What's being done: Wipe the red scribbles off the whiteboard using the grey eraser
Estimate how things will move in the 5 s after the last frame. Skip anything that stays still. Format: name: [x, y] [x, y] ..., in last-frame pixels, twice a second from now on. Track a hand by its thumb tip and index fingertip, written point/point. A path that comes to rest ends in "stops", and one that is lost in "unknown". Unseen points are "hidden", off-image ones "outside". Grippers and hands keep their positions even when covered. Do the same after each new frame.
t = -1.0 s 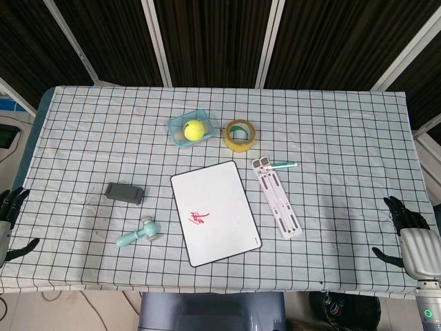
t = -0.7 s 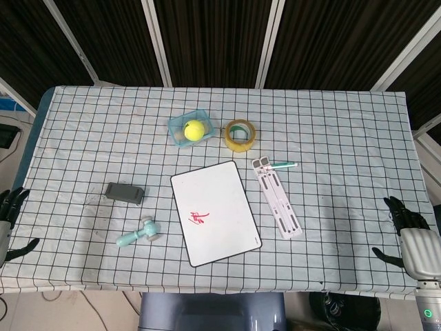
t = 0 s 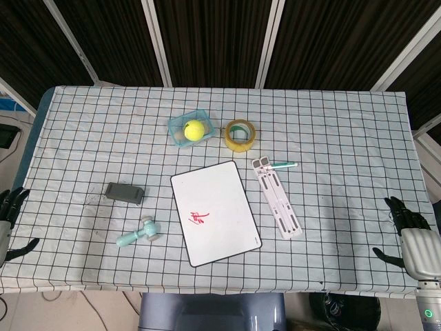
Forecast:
grey eraser: [125, 193] [125, 193] [125, 193] [125, 193] [125, 193] [125, 193] [125, 193] [131, 192] [154, 192] [182, 205] [196, 208]
left robot hand: [38, 239]/[29, 190] [58, 232]/[58, 183] [94, 211]/[110, 168] [108, 205]/[124, 171] [115, 202]/[130, 175] [119, 203]/[132, 178] [120, 203]/[133, 180] [125, 201]/[139, 179] [147, 202]/[163, 179] [177, 214]/[193, 193] [192, 218]/[209, 197]

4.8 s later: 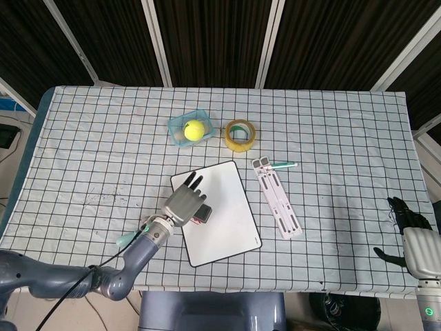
grey eraser: [193, 208] [201, 207] [198, 212] [196, 219] [202, 214] [202, 205] [190, 190] [154, 177] [119, 173] [121, 180] [125, 182]
left robot hand: [189, 218]/[205, 197] [197, 217]/[214, 197] [194, 222]/[211, 202] [192, 229]/[210, 210] [198, 223]/[216, 205] [198, 214]/[216, 196] [186, 200]/[203, 180] [149, 187]/[166, 165] [114, 184]/[128, 160] [116, 190]/[129, 167] [120, 192]/[136, 164]

